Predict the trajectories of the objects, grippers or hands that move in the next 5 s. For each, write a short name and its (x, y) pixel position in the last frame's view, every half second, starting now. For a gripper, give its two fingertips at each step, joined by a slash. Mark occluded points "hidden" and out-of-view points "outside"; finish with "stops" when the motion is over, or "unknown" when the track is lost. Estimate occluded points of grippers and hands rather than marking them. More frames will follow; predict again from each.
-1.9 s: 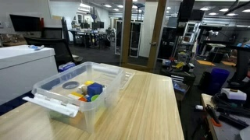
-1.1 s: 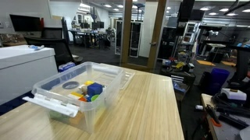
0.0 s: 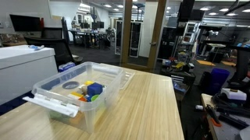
clear plastic bin: (79, 95) (79, 95) (79, 95) (79, 95) (79, 95) (79, 95) (79, 95) (81, 96) (90, 99) (110, 103) (119, 104)
large blue cube: (95, 90) (95, 90) (95, 90) (95, 90) (95, 90) (95, 90) (95, 90) (96, 90) (104, 92) (122, 96) (129, 98)
plain wooden block: (83, 91) (83, 91) (83, 91) (83, 91) (83, 91) (83, 91) (83, 91) (84, 91) (93, 93) (111, 96) (117, 98)
green cup: (96, 100) (96, 100) (96, 100) (96, 100) (96, 100) (96, 100) (96, 100) (97, 100) (107, 103) (129, 108) (137, 111)
gripper: (178, 34)/(178, 36) (166, 36)/(165, 39) (144, 41)/(140, 46) (137, 44)/(132, 49) (137, 44)/(132, 49) (126, 50)/(123, 56) (105, 63)/(100, 71) (104, 80)/(102, 83) (119, 93)/(119, 93) (142, 96)/(143, 96) (149, 100)/(150, 100)

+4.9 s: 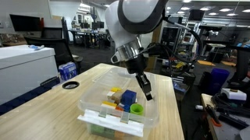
large blue cube: (129, 98) (129, 98) (129, 98) (129, 98) (130, 98) (125, 81) (121, 65) (120, 51) (125, 48) (127, 56) (125, 64)
gripper: (150, 99)/(150, 99) (132, 89)/(133, 92) (127, 80)/(123, 90) (131, 87)/(121, 99) (136, 90)/(126, 101) (136, 91)/(130, 98) (125, 70)/(118, 75) (122, 50)/(114, 52) (128, 46)/(121, 47) (131, 58)/(124, 59) (128, 64)/(121, 63)

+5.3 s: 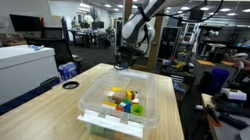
clear plastic bin: (119, 104) (119, 104) (119, 104) (119, 104) (119, 104) (119, 104) (118, 103) (115, 101) (115, 101) (115, 101) (112, 101)
large blue cube: (124, 69) (122, 72) (119, 76) (118, 77) (118, 77) (118, 77) hidden hidden (118, 77) stops
plain wooden block: (117, 98) (117, 98) (117, 98) (117, 98) (117, 98) (117, 98) (116, 96) (112, 95) (111, 95) (112, 94) (109, 92)
green cup: (137, 111) (137, 111) (137, 111) (137, 111) (137, 111) (137, 111) (135, 108) (132, 105) (131, 105) (131, 105) (128, 104)
gripper: (127, 70)/(120, 68) (123, 75)/(117, 73) (123, 74)/(112, 71) (117, 64)/(101, 64) (119, 69)/(102, 73) (130, 81)/(122, 90) (126, 84)/(124, 96) (120, 85)/(119, 97) (115, 85)/(112, 96) (115, 92)/(112, 100) (111, 92)/(108, 98)

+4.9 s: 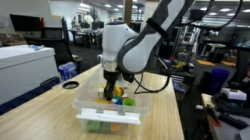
plain wooden block: (110, 93) (107, 81) (109, 58) (121, 49) (130, 49) (131, 52) (129, 57) (125, 61) (120, 65) (118, 68) (117, 68)
gripper: (112, 92)/(109, 99) (110, 82)/(106, 88) (112, 59)/(108, 63) (124, 51)/(122, 54) (130, 49)/(130, 51) (132, 54)/(131, 57) (129, 58)/(129, 61) (125, 62)/(125, 65) (120, 67)/(120, 70) (119, 69)/(117, 72) (118, 69)/(115, 72)

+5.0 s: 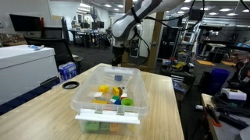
gripper: (118, 69)/(115, 72) (118, 70)/(115, 72) (119, 70)/(117, 73) (120, 69)/(118, 72) (121, 70)/(119, 73) (122, 69)/(120, 72) (122, 69)/(120, 72) (122, 69)/(119, 72) (121, 68)/(118, 72) (119, 65)/(116, 70) (115, 50)/(111, 56)

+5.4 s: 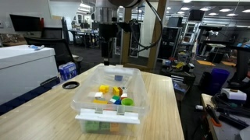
gripper: (110, 58)/(107, 65) (115, 77)/(113, 86) (120, 87)/(120, 98) (121, 91)/(123, 100) (122, 94)/(123, 96) (121, 92)/(122, 94) (114, 89)/(123, 96) (113, 92)/(127, 97) (116, 97)/(131, 99) (123, 98)/(134, 99) (119, 97)/(129, 99)

